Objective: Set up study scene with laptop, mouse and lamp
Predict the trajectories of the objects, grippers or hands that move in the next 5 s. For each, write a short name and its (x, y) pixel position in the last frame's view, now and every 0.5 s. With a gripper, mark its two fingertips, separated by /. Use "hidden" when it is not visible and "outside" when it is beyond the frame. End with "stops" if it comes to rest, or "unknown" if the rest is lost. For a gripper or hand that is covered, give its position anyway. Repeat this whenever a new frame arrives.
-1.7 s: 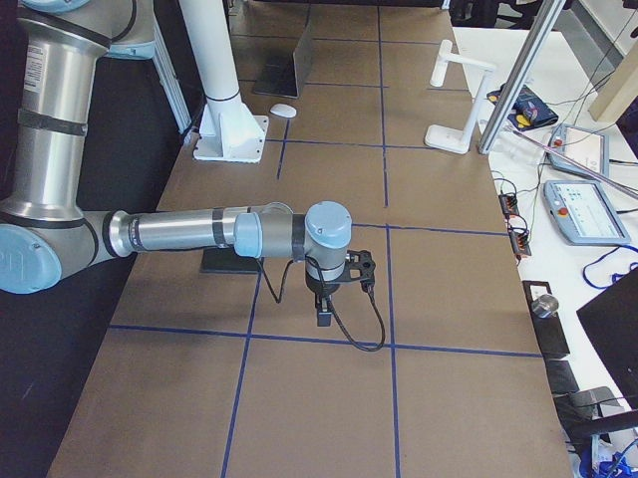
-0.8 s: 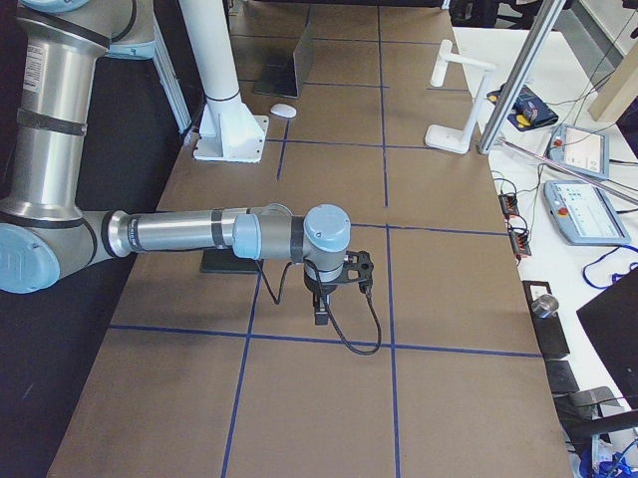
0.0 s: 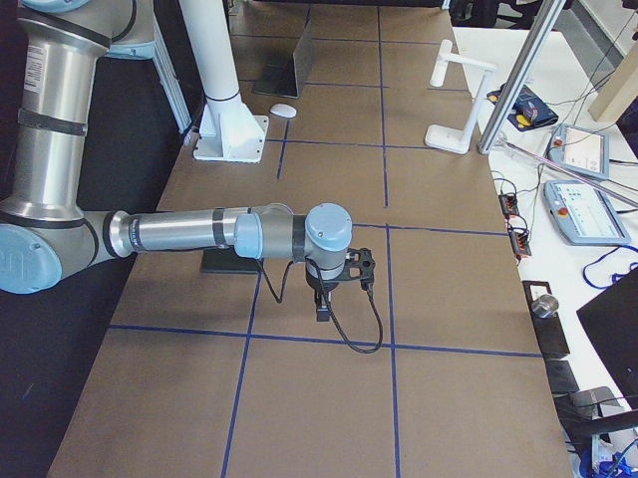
robot's left gripper: outside outside outside outside/(332, 0) (315, 1)/(324, 7) (302, 9)/(315, 15) (294, 16)/(310, 22) (292, 25)/(308, 32) (295, 33)/(311, 38) (302, 40)/(307, 41) (311, 37)/(312, 37)

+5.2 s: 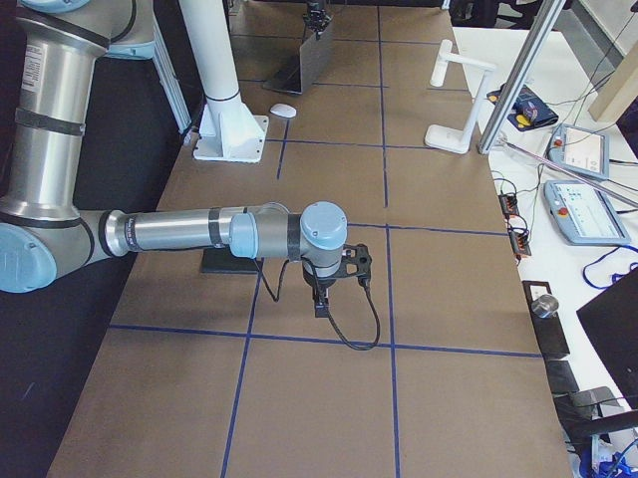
grey laptop: (302, 66) (329, 79) (349, 94) (356, 115) (363, 136) (366, 138) (370, 138) stops
robot's left gripper: (322, 37)/(323, 38) (352, 47)/(353, 47) (373, 66)/(374, 66) (382, 92)/(384, 92) (390, 104)/(391, 104) (394, 105)/(395, 105) (396, 107)/(399, 107) (390, 97)/(414, 95) (372, 84)/(395, 84) (349, 72)/(368, 75) (335, 72)/(349, 76)
robot's right gripper: (319, 277)/(321, 311) (319, 277)/(320, 311) (319, 277)/(320, 310) (319, 276)/(320, 310) (319, 276)/(320, 310) (318, 276)/(320, 310) (319, 276)/(321, 310) (323, 267)/(323, 300) (309, 261)/(312, 293) (299, 240)/(300, 270) (289, 241)/(287, 268)

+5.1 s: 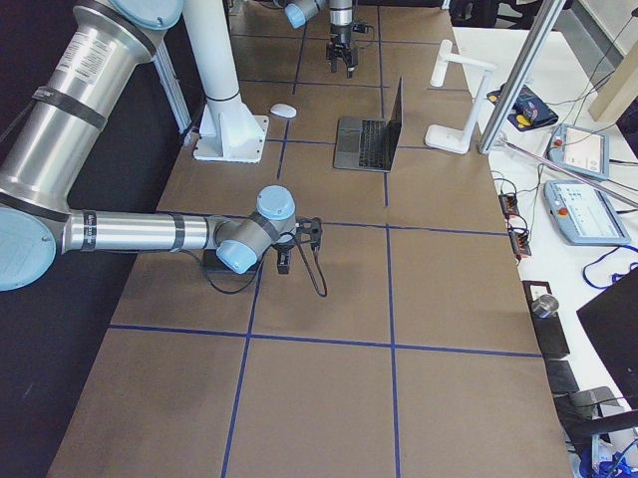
black mouse pad: (230, 259) (230, 259) (230, 259) (230, 259) (241, 249) (252, 239) (263, 229) (306, 209) (336, 196) (355, 188) (364, 184)
robot's left gripper: (334, 72)/(348, 77) (322, 75)/(327, 83) (315, 74)/(319, 83) (315, 74)/(318, 83) (314, 73)/(317, 81) (314, 72)/(316, 81) (309, 76)/(310, 86) (307, 76)/(306, 85) (305, 77)/(304, 86) (301, 78)/(300, 88) (295, 84)/(292, 95)
robot's right gripper: (286, 241)/(284, 269) (263, 246)/(261, 272) (253, 250)/(248, 274) (252, 256)/(246, 279) (250, 262)/(247, 277) (257, 255)/(256, 255) (288, 229)/(288, 229) (328, 210)/(328, 210) (366, 198)/(366, 198) (382, 189)/(382, 189) (386, 182)/(384, 189)

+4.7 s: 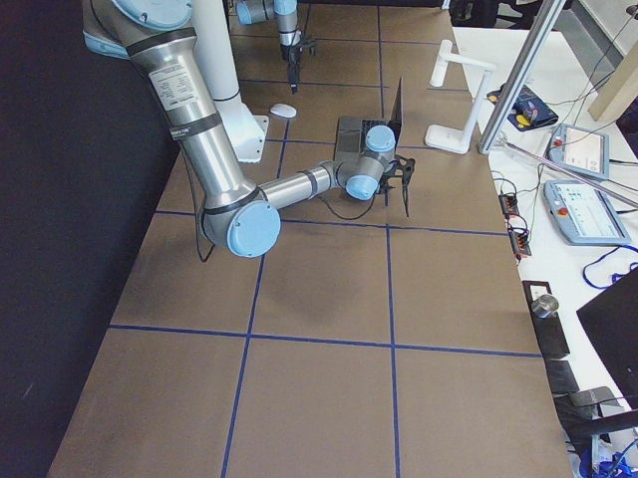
white mouse: (283, 111) (283, 111) (283, 111) (283, 111) (283, 111) (283, 111) (283, 111) (287, 111) (295, 114) (315, 130) (331, 142)
robot's left gripper: (298, 80)/(296, 90) (294, 87)/(289, 98) (295, 90)/(286, 101) (295, 98)/(285, 109) (293, 101)/(283, 112) (291, 103)/(281, 114) (290, 105)/(281, 114) (289, 106)/(283, 113) (301, 108)/(294, 115) (321, 120)/(315, 128) (340, 144)/(336, 153)
robot's right gripper: (383, 187)/(383, 188) (389, 177)/(385, 189) (395, 167)/(387, 189) (394, 165)/(387, 188) (394, 165)/(386, 188) (394, 165)/(386, 187) (400, 166)/(391, 190) (403, 166)/(393, 191) (401, 170)/(390, 195) (397, 179)/(386, 205) (395, 186)/(384, 212)

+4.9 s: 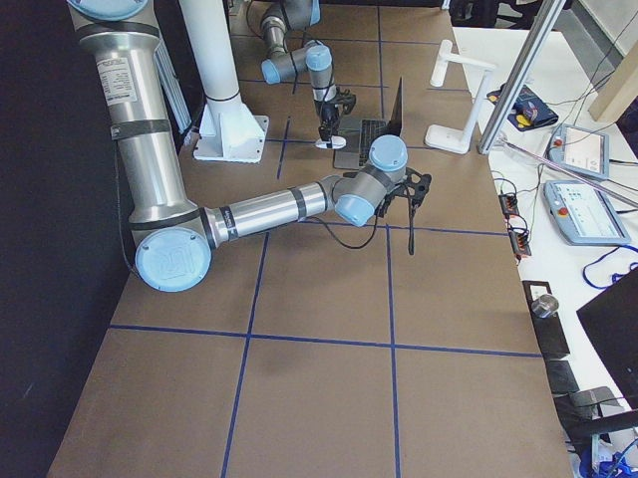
white mouse: (331, 142) hidden hidden hidden hidden hidden hidden hidden (372, 184) stops
robot's left gripper: (335, 138)/(331, 146) (355, 161)/(352, 171) (364, 171)/(361, 181) (368, 176)/(367, 186) (374, 176)/(373, 186) (375, 171)/(375, 186) (378, 169)/(378, 183) (376, 157)/(376, 170) (366, 131)/(366, 143) (365, 103)/(362, 114) (373, 68)/(366, 77)
robot's right gripper: (396, 184)/(385, 210) (395, 189)/(384, 216) (394, 189)/(383, 216) (393, 186)/(382, 213) (393, 186)/(382, 212) (392, 185)/(382, 212) (393, 184)/(382, 211) (386, 201)/(376, 228) (373, 234)/(369, 264) (360, 258)/(363, 290) (344, 269)/(347, 303)

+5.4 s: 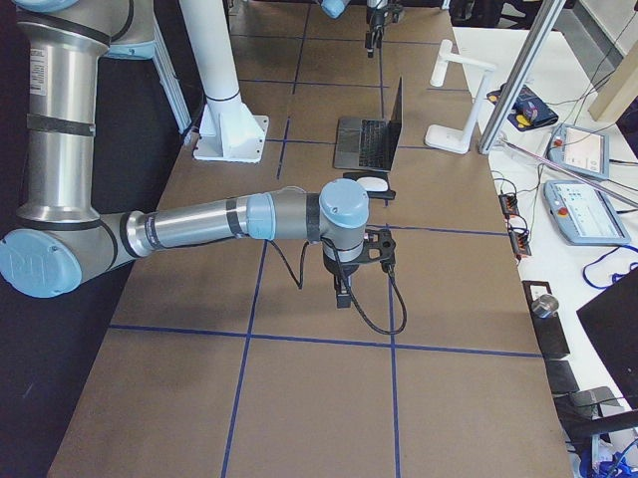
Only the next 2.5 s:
robot's left gripper: (381, 37)/(373, 46) outside/(376, 5) outside outside stops
robot's right gripper: (339, 268)/(342, 302) (338, 273)/(339, 308) (336, 282)/(336, 316) (335, 286)/(334, 320) stops

